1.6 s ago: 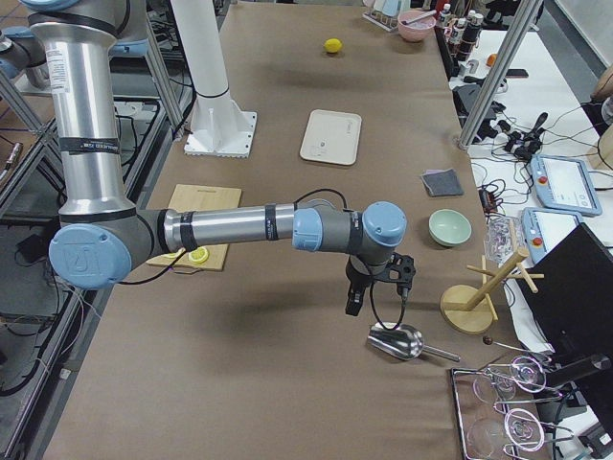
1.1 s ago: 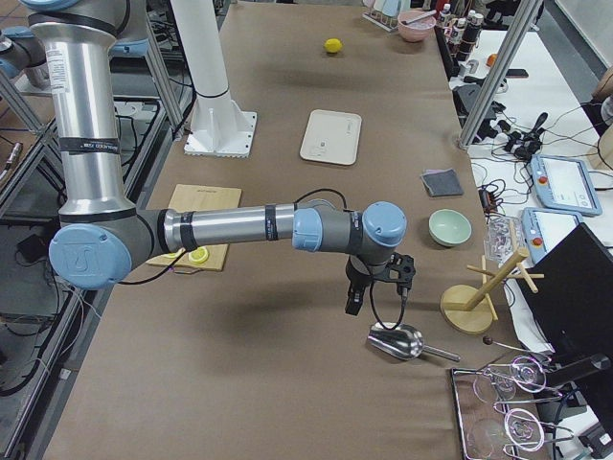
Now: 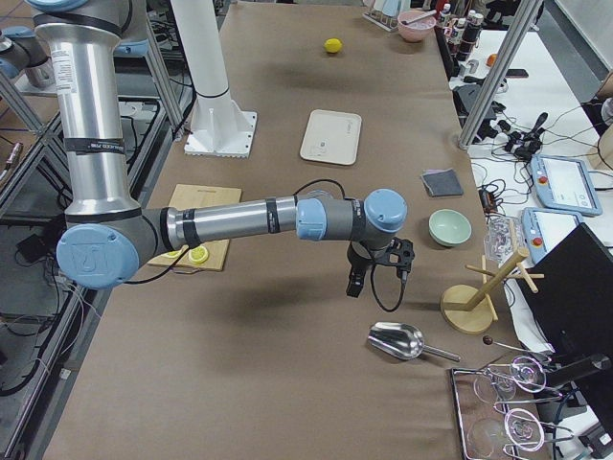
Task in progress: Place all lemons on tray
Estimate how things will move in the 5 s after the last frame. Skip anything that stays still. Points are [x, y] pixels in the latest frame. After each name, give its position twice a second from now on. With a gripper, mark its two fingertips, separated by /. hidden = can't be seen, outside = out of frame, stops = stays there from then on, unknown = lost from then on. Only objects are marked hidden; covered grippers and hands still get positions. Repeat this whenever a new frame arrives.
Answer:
yellow lemon: [332, 45] [332, 45] [332, 45] [332, 45] [332, 45] [332, 46] [331, 46] [330, 47] [333, 43] [339, 38] [352, 33]
green lime: hidden hidden [350, 220] [350, 220] [350, 220] [353, 207] [357, 194] [361, 180] [345, 158] [333, 144] [330, 146]
robot's left gripper: [341, 1]/[344, 10] [343, 18]/[346, 27] [335, 29]/[337, 37] [331, 33]/[334, 42] [333, 38]/[336, 46] [331, 42]/[334, 49] [331, 47]/[333, 52] [329, 47]/[331, 52] [330, 44]/[332, 50] [341, 33]/[343, 39] [353, 26]/[355, 32]
robot's right gripper: [357, 250]/[352, 279] [361, 222]/[357, 247] [357, 207]/[356, 230] [354, 204]/[355, 225] [350, 208]/[352, 229] [350, 213]/[351, 231] [354, 213]/[355, 225] [360, 175]/[360, 187] [343, 145]/[343, 156] [327, 140]/[328, 151] [328, 142]/[330, 153]

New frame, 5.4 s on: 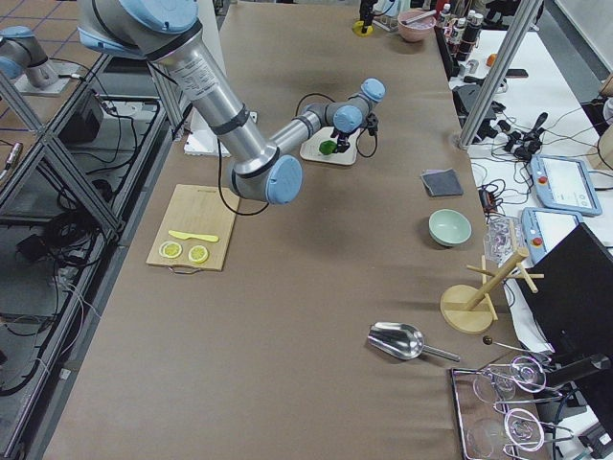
yellow lemon: [362, 29] [361, 49] [347, 72] [336, 88] [330, 100] [323, 111] stops
robot's left gripper: [360, 29]/[363, 35] [358, 48]/[362, 55] [344, 71]/[349, 79] [326, 93]/[331, 102] [316, 104]/[322, 112] [316, 106]/[323, 115] [321, 100]/[330, 111] [343, 72]/[352, 82] [355, 36]/[361, 46] [348, 11]/[351, 21] outside/[343, 7]
robot's right gripper: [333, 140]/[335, 154] [358, 141]/[359, 161] [365, 171]/[367, 194] [363, 198]/[365, 224] [361, 220]/[363, 248] [355, 250]/[356, 279] [352, 271]/[349, 300] [344, 280]/[341, 311] [337, 281]/[334, 313] [335, 282]/[331, 313] [333, 283]/[328, 315]

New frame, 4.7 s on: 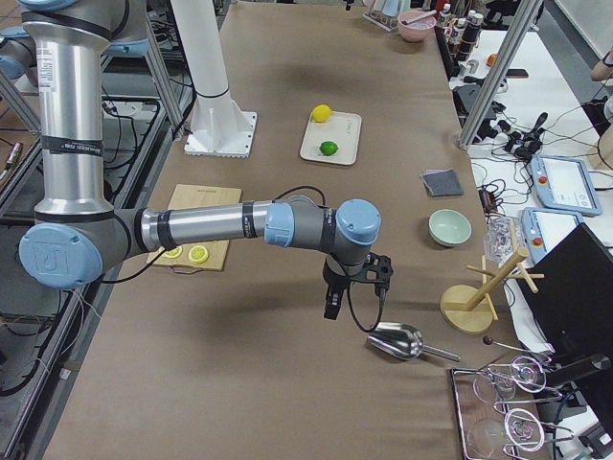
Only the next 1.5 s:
robot's left gripper: [345, 5]/[347, 14] outside/[339, 2] outside outside

